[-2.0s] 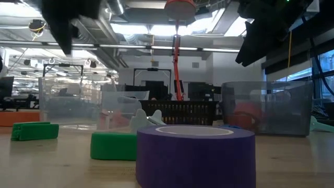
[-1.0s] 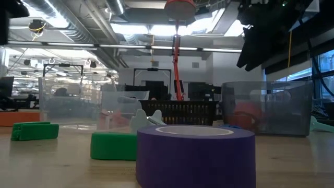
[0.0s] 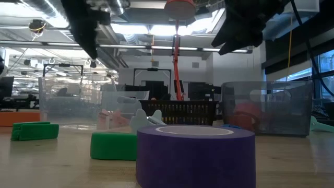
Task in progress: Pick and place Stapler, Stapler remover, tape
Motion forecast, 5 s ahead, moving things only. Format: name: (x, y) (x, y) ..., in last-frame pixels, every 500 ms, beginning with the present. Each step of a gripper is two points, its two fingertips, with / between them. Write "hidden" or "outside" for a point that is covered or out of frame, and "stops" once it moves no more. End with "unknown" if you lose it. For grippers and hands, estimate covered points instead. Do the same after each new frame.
green tape roll: hidden hidden hidden hidden hidden hidden (140, 10) (155, 9) (165, 5) (176, 9) (188, 15)
robot's left gripper: (95, 59)/(96, 59) (95, 94)/(100, 94) (94, 113)/(99, 113) (94, 113)/(98, 114) (101, 96)/(102, 96) (137, 40)/(138, 39) (142, 18)/(142, 16) (154, 12)/(154, 11) (169, 11)/(169, 10) (169, 5)/(169, 3) (174, 11)/(174, 10)
robot's right gripper: (212, 47)/(219, 54) (213, 47)/(219, 54) (214, 48)/(220, 55) (214, 48)/(220, 55) (214, 48)/(220, 56) (206, 28)/(210, 40) outside/(190, 15) outside/(173, 0) outside/(172, 1) outside outside/(166, 1)

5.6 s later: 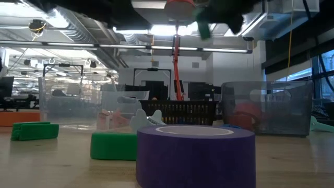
green tape roll: (202, 23) (246, 74) (262, 100) (259, 110) (256, 120) stops
green stapler: (117, 146) (117, 146) (117, 146) (117, 146) (117, 146) (117, 146) (117, 146) (117, 146) (117, 146) (117, 146) (118, 115)
red tape roll: (245, 116) (245, 116) (243, 116) (238, 115) (234, 114) stops
robot's left gripper: (147, 28)/(152, 27) (141, 24)/(144, 22) (141, 25)/(144, 23) (140, 27)/(143, 26) (139, 30)/(142, 29) (139, 30)/(142, 29) (138, 31)/(142, 30) stops
robot's right gripper: (198, 22)/(198, 24) (249, 80)/(249, 81) (275, 116)/(275, 116) (244, 83)/(246, 90) (226, 3)/(224, 31) (207, 38)/(201, 71) (150, 74)/(155, 105) (128, 119)/(141, 136) (129, 113)/(144, 137) (118, 141)/(133, 155) (118, 98)/(121, 103)

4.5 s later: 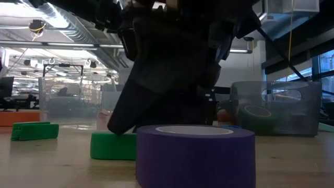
green stapler: (117, 146) (118, 115) (177, 62) hidden hidden hidden hidden hidden hidden hidden hidden
robot's left gripper: (138, 32)/(141, 31) (138, 33)/(141, 32) (138, 35)/(141, 34) (138, 35)/(141, 34) (136, 39)/(138, 38) (135, 37)/(137, 37) (122, 14)/(120, 9) outside outside outside outside
robot's right gripper: (118, 141)/(133, 155) (118, 98)/(121, 103) (189, 44)/(189, 46) (185, 88)/(185, 88) (190, 116)/(191, 116) (187, 113)/(190, 112) (197, 21)/(200, 26) outside outside/(266, 4) outside/(279, 1) outside

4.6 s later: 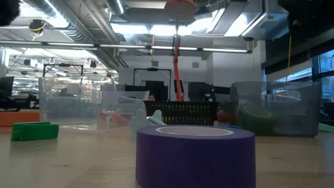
dark staple remover: hidden hidden hidden hidden hidden hidden hidden hidden (90, 74) (86, 106) (85, 113)
clear plastic bin: (93, 104) (93, 104) (93, 104) (93, 104) (93, 104) (93, 104) (93, 104) (93, 104) (92, 104) (86, 102) (79, 103)
robot's left gripper: outside outside outside outside outside outside outside outside (85, 77)/(84, 76) (83, 108)/(81, 108) (85, 98)/(77, 94)
robot's right gripper: outside/(279, 1) outside outside outside outside stops

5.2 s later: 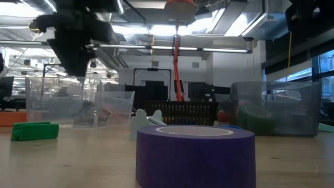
orange tape roll: (18, 119) (18, 119) (18, 119) (18, 119) (18, 119) hidden hidden (164, 8) (165, 6) (166, 5) (180, 10)
robot's left gripper: (82, 82)/(74, 78) (50, 81)/(45, 77) (36, 103)/(36, 102) (26, 118)/(25, 117) (9, 121)/(8, 121) (61, 55)/(60, 53) (146, 6)/(146, 4) (171, 17)/(172, 16) (172, 10)/(172, 9) (173, 10)/(173, 9) (167, 22)/(170, 17)
robot's right gripper: outside outside outside outside outside outside outside/(255, 2) outside/(208, 4) outside/(162, 4) (158, 0)/(159, 3) (174, 8)/(175, 10)

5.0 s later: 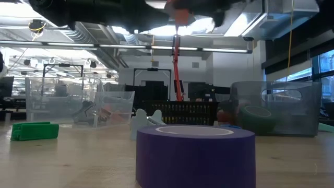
orange tape roll: (180, 10) (242, 33) (259, 70) (265, 83) (267, 95) (266, 105) (281, 113) stops
blue staple remover: (229, 129) (229, 129) (229, 129) (229, 129) (229, 129) (229, 129) (229, 129) (229, 129) (229, 129) (229, 129) (223, 121)
robot's left gripper: (167, 22)/(170, 17) (152, 25)/(158, 20) (152, 25)/(158, 20) (152, 26)/(159, 20) (152, 27)/(158, 22) (150, 30)/(157, 26) (150, 30)/(157, 27) stops
robot's right gripper: (174, 8)/(175, 10) (235, 32)/(235, 34) (255, 73)/(255, 75) (264, 98)/(264, 98) (264, 100)/(265, 102) (229, 71)/(230, 79) (219, 15)/(212, 39) (232, 97)/(217, 103) (252, 124)/(229, 120) (243, 125)/(219, 118) (238, 136)/(213, 127)

